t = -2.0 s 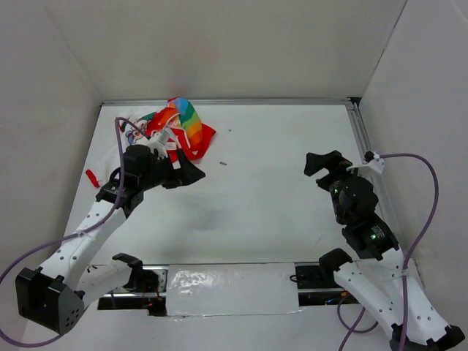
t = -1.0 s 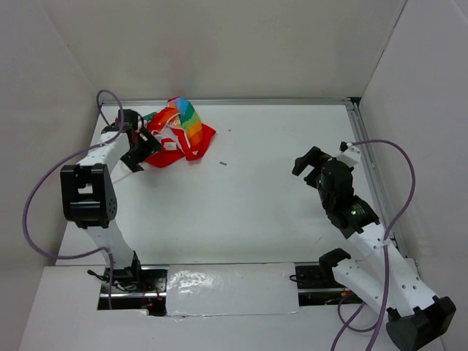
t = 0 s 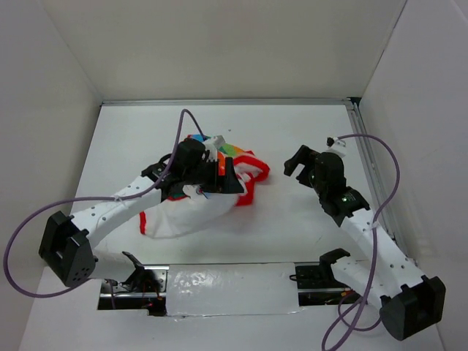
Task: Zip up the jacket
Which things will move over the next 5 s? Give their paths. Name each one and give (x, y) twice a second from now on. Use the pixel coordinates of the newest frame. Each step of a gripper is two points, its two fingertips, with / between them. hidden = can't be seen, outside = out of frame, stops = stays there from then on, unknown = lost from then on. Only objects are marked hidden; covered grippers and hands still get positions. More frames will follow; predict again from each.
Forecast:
rainbow and white jacket with red hood: (205, 189) (220, 207) (224, 212) (225, 212) (228, 207) (252, 186) (264, 175) (256, 178) (247, 180) (241, 181) (246, 171)
robot's left gripper: (224, 188)/(242, 189) (190, 177)/(211, 171) (203, 153)/(223, 147) (218, 159)/(218, 159) (204, 148)/(204, 148) (176, 136)/(176, 136) (158, 134)/(158, 134) (131, 149)/(150, 135) (177, 180)/(196, 174) (192, 198)/(213, 193) (196, 187)/(217, 183)
robot's right gripper: (287, 163)/(308, 172) (282, 176)/(301, 188) (278, 185)/(295, 199) (282, 184)/(296, 198) (288, 176)/(288, 176) (320, 141)/(320, 141) (302, 116)/(302, 116) (241, 139)/(262, 142) (282, 164)/(304, 174) (297, 136)/(297, 136) (285, 88)/(306, 96)

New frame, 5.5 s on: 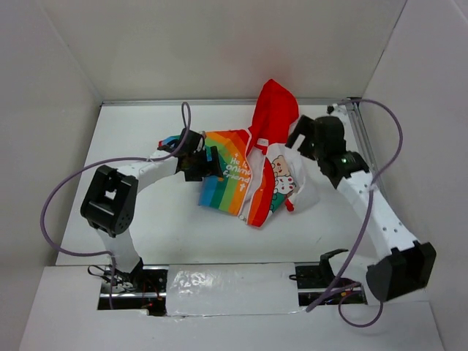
rainbow and white jacket with red hood: (252, 162) (252, 162) (258, 160) (256, 160) (254, 159) (254, 164) (248, 175) (245, 162) (244, 154) (244, 149) (244, 149)
robot's left gripper: (202, 179)/(222, 175) (206, 179)/(225, 174) (205, 178)/(224, 174) (202, 199)/(222, 196) (222, 201)/(223, 201) (218, 182)/(218, 182) (214, 225)/(215, 225) (224, 199)/(224, 199) (210, 180)/(214, 179) (195, 186)/(216, 183) (193, 196)/(214, 193)
robot's right gripper: (288, 140)/(311, 150) (314, 194)/(314, 194) (323, 141)/(345, 152) (282, 199)/(302, 210) (274, 214)/(274, 214) (291, 178)/(291, 178) (283, 230)/(283, 230) (274, 195)/(274, 195) (272, 187)/(276, 188) (271, 194)/(294, 199) (257, 197)/(279, 195)

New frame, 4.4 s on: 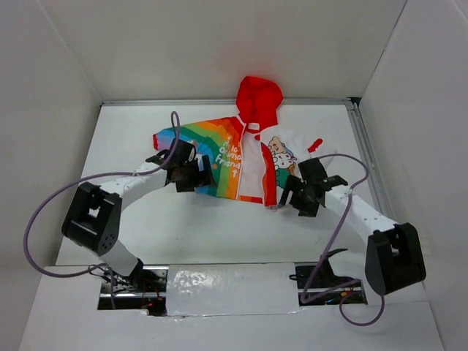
robot's left gripper: (194, 189)/(215, 185) (194, 193)/(214, 190) (192, 197)/(213, 194) (191, 196)/(211, 193) (192, 195)/(209, 192) (194, 194)/(211, 192) (209, 190)/(228, 192) (216, 185)/(235, 190) (211, 186)/(228, 190) (212, 187)/(232, 191) (216, 187)/(235, 191)
robot's right gripper: (279, 206)/(298, 214) (260, 193)/(284, 194) (261, 202)/(277, 198) (272, 200)/(278, 199) (270, 196)/(270, 196) (258, 198)/(258, 198) (261, 195)/(261, 195) (264, 195)/(264, 195) stops

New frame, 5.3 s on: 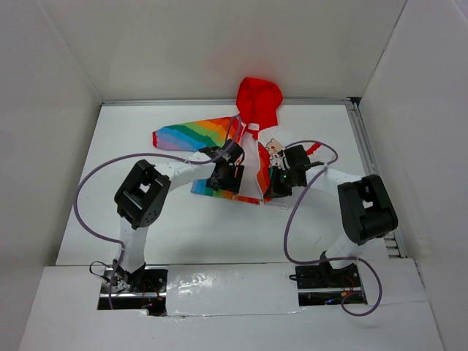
rainbow and white jacket with red hood: (243, 150) (243, 150) (240, 151) (234, 154) (226, 159) (222, 165) (222, 165) (222, 165) (222, 166) (221, 171) (226, 187)
robot's left gripper: (217, 189)/(235, 193) (222, 189)/(229, 191) (220, 187)/(220, 187) (212, 189)/(212, 189) (205, 211)/(205, 211) (196, 227)/(219, 229) (202, 231)/(222, 233) (206, 230)/(221, 232) (216, 231)/(216, 231) (218, 209)/(218, 209) (226, 193)/(226, 193)
robot's right gripper: (265, 196)/(265, 196) (266, 196)/(266, 196) (271, 194)/(271, 194) (273, 193)/(273, 193) (275, 191)/(275, 191) (274, 191)/(274, 191) (274, 191)/(274, 191) (274, 191)/(274, 191) (275, 193)/(275, 193) (264, 182)/(264, 182) (246, 189)/(246, 189)

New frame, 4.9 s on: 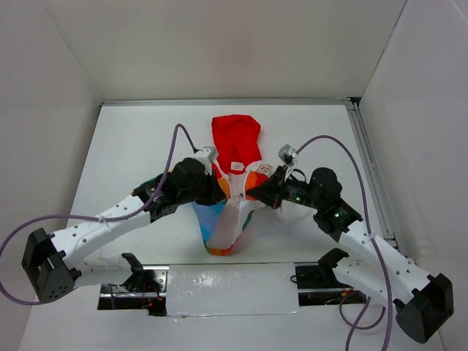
robot's left gripper: (225, 195)/(225, 195) (227, 181)/(227, 181) (233, 181)/(233, 181) (230, 183)/(230, 183) (231, 184)/(231, 184) (232, 184)/(232, 184) (232, 184)/(232, 184) (231, 184)/(231, 184) (232, 185)/(232, 185) (232, 186)/(232, 186) (233, 190)/(233, 190)

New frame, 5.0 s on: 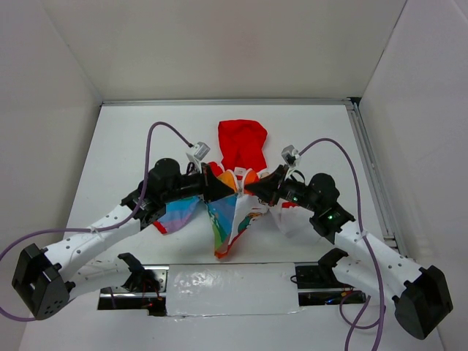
robot's left gripper: (234, 190)/(234, 190) (235, 194)/(235, 194) (238, 197)/(238, 197) (245, 202)/(245, 202) (246, 199)/(246, 199) (240, 199)/(240, 199) (238, 197)/(238, 197) stops
robot's right gripper: (246, 184)/(246, 184) (246, 184)/(246, 184) (246, 182)/(246, 182) (249, 183)/(249, 183) (251, 183)/(251, 183) (250, 189)/(262, 186) (235, 213)/(259, 198) (238, 204)/(254, 191) (239, 198)/(245, 193) (242, 191)/(242, 191) (242, 189)/(242, 189)

